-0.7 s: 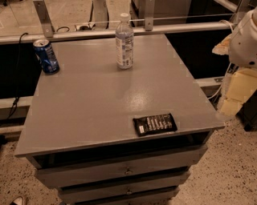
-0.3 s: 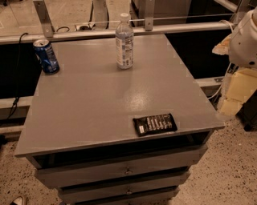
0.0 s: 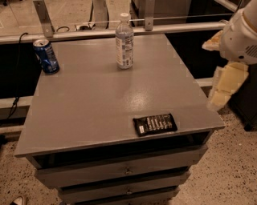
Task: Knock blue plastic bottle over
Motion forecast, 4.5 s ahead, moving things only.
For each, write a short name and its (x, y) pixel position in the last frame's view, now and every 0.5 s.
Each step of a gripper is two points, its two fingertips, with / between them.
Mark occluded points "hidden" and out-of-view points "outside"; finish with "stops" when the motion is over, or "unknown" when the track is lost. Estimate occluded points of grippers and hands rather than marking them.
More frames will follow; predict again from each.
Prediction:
clear plastic water bottle: (124, 43) (124, 43) (124, 43) (124, 43) (124, 43) (122, 45) (113, 50) (83, 71) stops
robot gripper: (211, 108)/(203, 47) (181, 88)/(178, 38) (159, 76)/(161, 34) (140, 67)/(147, 32) (129, 62)/(137, 31) (123, 61)/(128, 32) (120, 64)/(118, 34) (123, 69)/(118, 37) (133, 68)/(129, 36) (141, 66)/(139, 34)

